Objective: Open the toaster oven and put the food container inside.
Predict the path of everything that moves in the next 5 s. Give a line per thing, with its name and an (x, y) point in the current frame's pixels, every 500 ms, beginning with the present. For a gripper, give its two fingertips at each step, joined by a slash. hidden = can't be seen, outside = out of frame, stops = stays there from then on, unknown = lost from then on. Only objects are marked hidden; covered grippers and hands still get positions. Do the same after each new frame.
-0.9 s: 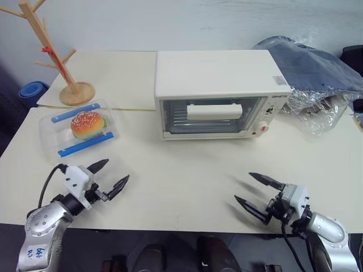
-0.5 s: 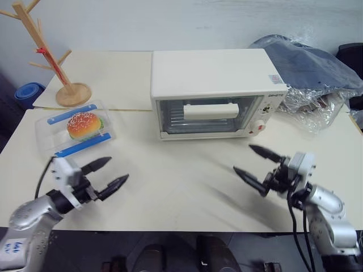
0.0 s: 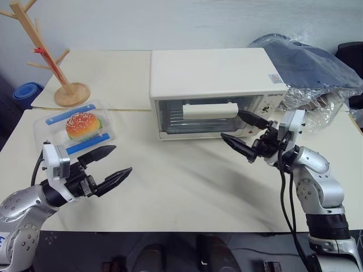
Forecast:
glass toaster oven door with white handle: (205, 117) (208, 130) (208, 142) (209, 155) (206, 161) (210, 162) (205, 162) (203, 162) (205, 162) stops
clear food container with blue clips: (74, 130) (74, 130) (77, 130) (80, 129) (78, 130) (84, 127) (75, 130) (70, 134) (93, 144) (170, 159) (197, 153)
toy sesame hamburger: (83, 126) (83, 126) (86, 125) (89, 124) (87, 125) (93, 122) (83, 125) (81, 130) (107, 141) (182, 159) (204, 153)
left gripper: (117, 146)/(133, 168) (122, 134)/(137, 155) (144, 145)/(154, 158) (166, 155)/(171, 161) (143, 153)/(151, 159) (40, 177)/(44, 181) (37, 149)/(38, 152) (41, 143)/(42, 146) (58, 147)/(59, 149) (132, 148)/(133, 150) (159, 140)/(160, 142)
right gripper: (234, 111)/(221, 133) (230, 134)/(217, 161) (250, 144)/(235, 169) (270, 153)/(253, 177) (264, 154)/(249, 181) (236, 149)/(226, 180) (229, 150)/(220, 182) (228, 146)/(216, 177) (234, 152)/(222, 181) (253, 164)/(241, 191) (263, 170)/(248, 196)

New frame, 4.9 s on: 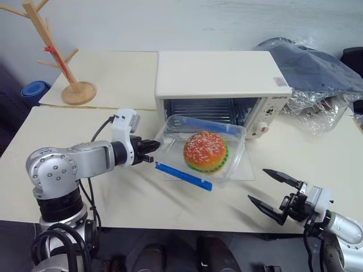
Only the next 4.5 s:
glass toaster oven door with white handle: (208, 162) (205, 161) (212, 162) (212, 162) (211, 162) (209, 161) (209, 161) (206, 155) (209, 131) (210, 116)
clear food container with blue clips: (199, 151) (192, 159) (200, 159) (208, 139) (210, 123) (209, 113) (208, 111) stops
toy sesame hamburger: (205, 152) (200, 160) (208, 162) (216, 140) (216, 116) (214, 104) (213, 102) stops
left gripper: (160, 142)/(161, 144) (155, 131)/(156, 133) (147, 182)/(148, 185) (176, 160)/(177, 162) (184, 140)/(185, 142) (176, 133)/(177, 136) (144, 145)/(148, 162) (126, 146)/(133, 172) (124, 141)/(134, 165) (121, 146)/(134, 169)
right gripper: (262, 169)/(247, 196) (267, 173)/(253, 198) (218, 203)/(218, 206) (221, 160)/(220, 163) (221, 135)/(221, 137) (222, 129)/(222, 131) (246, 149)/(245, 151) (252, 157)/(251, 159) (247, 133)/(246, 136) (246, 135)/(242, 143)

